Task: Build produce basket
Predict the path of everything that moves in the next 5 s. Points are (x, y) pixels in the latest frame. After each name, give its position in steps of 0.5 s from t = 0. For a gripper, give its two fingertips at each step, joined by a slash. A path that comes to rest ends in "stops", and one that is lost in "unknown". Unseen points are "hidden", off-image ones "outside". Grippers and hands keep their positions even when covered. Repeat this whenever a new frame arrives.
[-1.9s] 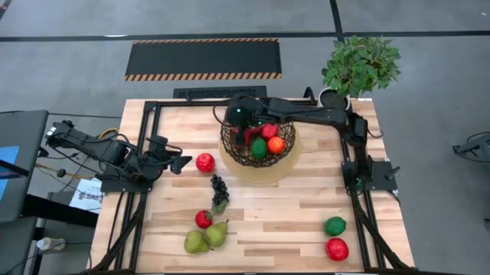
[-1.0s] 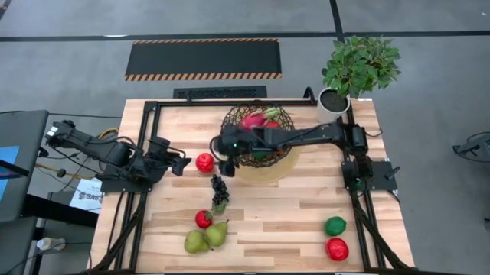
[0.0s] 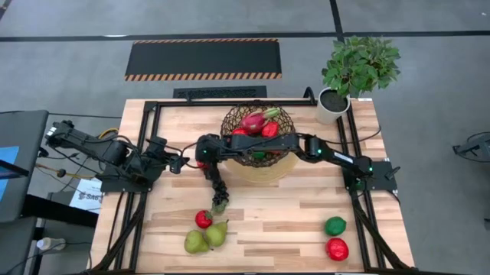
red pomegranate: (204, 161) (205, 159) (211, 152) (235, 133) (248, 148) stops
red pomegranate: (337, 249) (337, 249) (337, 249) (337, 249) (337, 249) (337, 249) (337, 249) (337, 249) (337, 249) (336, 248) (327, 234)
robot's right gripper: (202, 170)/(203, 152) (206, 168)/(207, 154) (201, 153)/(204, 140) (239, 134)/(244, 121) (243, 153)/(247, 141) (242, 156)/(246, 141) (257, 154)/(263, 136) (317, 203)/(326, 184) (342, 258)/(347, 238) (337, 259)/(340, 238) (336, 258)/(339, 242)

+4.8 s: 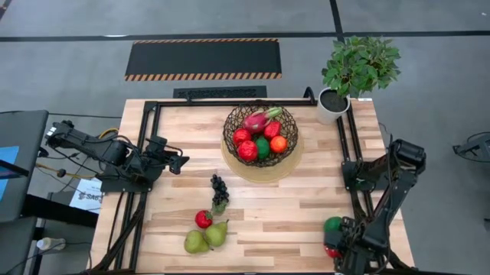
red pomegranate: (335, 247) (315, 214) (295, 181) (279, 145) (273, 142) (270, 150) (268, 154) stops
green lime: (335, 226) (335, 226) (335, 226) (335, 226) (335, 226) (335, 226) (335, 226) (335, 226) (330, 223) (322, 217) (310, 201)
robot's right gripper: (336, 259)/(340, 239) (332, 256)/(335, 240) (293, 177)/(299, 165) (274, 150)/(281, 139) (270, 153)/(277, 141) (268, 156)/(276, 140) (274, 158)/(282, 143) (323, 214)/(329, 194) (336, 233)/(338, 213) (334, 233)/(336, 215) (308, 211)/(311, 197)

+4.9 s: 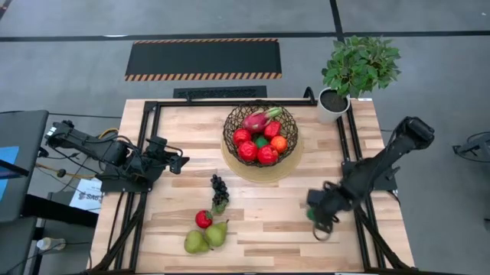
green lime: (316, 212) (283, 154) (261, 126) (259, 133) stops
green pear: (217, 235) (217, 235) (217, 235) (217, 235) (217, 235) (217, 235) (217, 235) (216, 235) (220, 233) (223, 231) (222, 203)
robot's right gripper: (317, 220)/(320, 207) (277, 144)/(283, 131) (259, 133)/(263, 120) (258, 139)/(262, 125) (254, 135)/(258, 116) (229, 165)/(230, 144) (211, 218)/(207, 196) (216, 251)/(206, 230) (215, 249)/(208, 229) (219, 242)/(216, 224) (216, 220)/(216, 202)

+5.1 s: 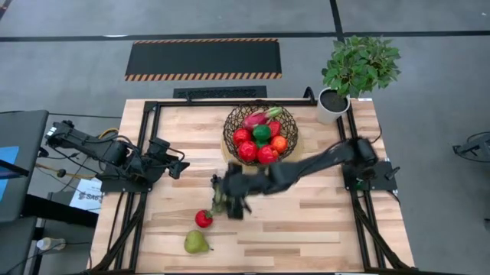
green pear: (222, 196) (242, 177) (262, 157) (282, 137) (283, 135) (285, 133) stops
green pear: (197, 242) (197, 242) (197, 242) (197, 242) (197, 242) (197, 242) (197, 242) (197, 242) (197, 242) (204, 241) (236, 237)
robot's left gripper: (179, 158)/(189, 163) (179, 156)/(189, 162) (179, 155)/(189, 162) (179, 154)/(189, 160) (179, 155)/(189, 159) (179, 154)/(189, 159) (177, 154)/(188, 159) (178, 166)/(187, 173) (172, 208)/(178, 219) (177, 232)/(186, 242) (199, 233)/(209, 242)
robot's right gripper: (215, 202)/(216, 184) (250, 123)/(262, 112) (277, 125)/(292, 121) (271, 119)/(286, 116) (273, 120)/(289, 117) (274, 119)/(291, 116) (235, 137)/(247, 124) (208, 204)/(214, 185) (211, 230)/(215, 209) (220, 245)/(225, 223) (223, 242)/(229, 221)

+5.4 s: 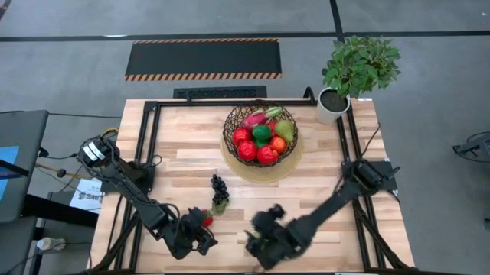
green pear: (259, 237) (261, 232) (264, 228) (266, 224) hidden hidden hidden hidden (241, 129) stops
robot's left gripper: (207, 233)/(217, 242) (209, 231)/(219, 240) (209, 232)/(218, 241) (209, 231)/(218, 240) (209, 232)/(219, 240) (210, 234)/(218, 243) (199, 213)/(205, 223) (191, 198)/(198, 208) (191, 195)/(197, 205) (190, 195)/(197, 204) (185, 204)/(192, 216)
robot's right gripper: (243, 231)/(255, 215) (256, 229)/(270, 216) (256, 228)/(270, 217) (260, 216)/(272, 207) (256, 185)/(270, 174) (239, 130)/(254, 123) (230, 117)/(244, 113) (234, 110)/(248, 108) (229, 120)/(244, 116) (225, 113)/(242, 105) (221, 173)/(233, 155)

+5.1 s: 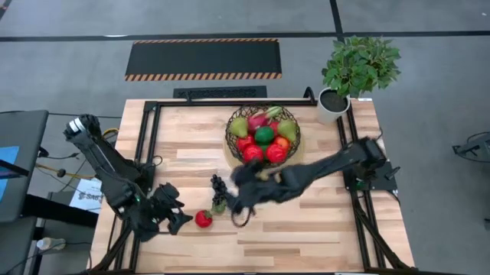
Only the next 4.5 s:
red tomato: (204, 219) (204, 219) (215, 223) (221, 223) (223, 222) (225, 211) (228, 197) (230, 186) hidden (256, 121)
robot's left gripper: (185, 205)/(193, 217) (193, 220)/(201, 234) (207, 226)/(213, 242) (216, 230)/(222, 245) (217, 229)/(222, 244) (217, 229)/(223, 244) (216, 232)/(222, 246) (208, 213)/(214, 228) (190, 175)/(197, 189) (185, 160)/(194, 172)
robot's right gripper: (222, 186)/(234, 167) (209, 219)/(217, 198) (210, 223)/(218, 202) (220, 229)/(227, 210) (216, 226)/(223, 208) (219, 230)/(226, 214) (222, 231)/(227, 215) (221, 180)/(230, 164) (243, 126)/(256, 116) (256, 116)/(268, 107)

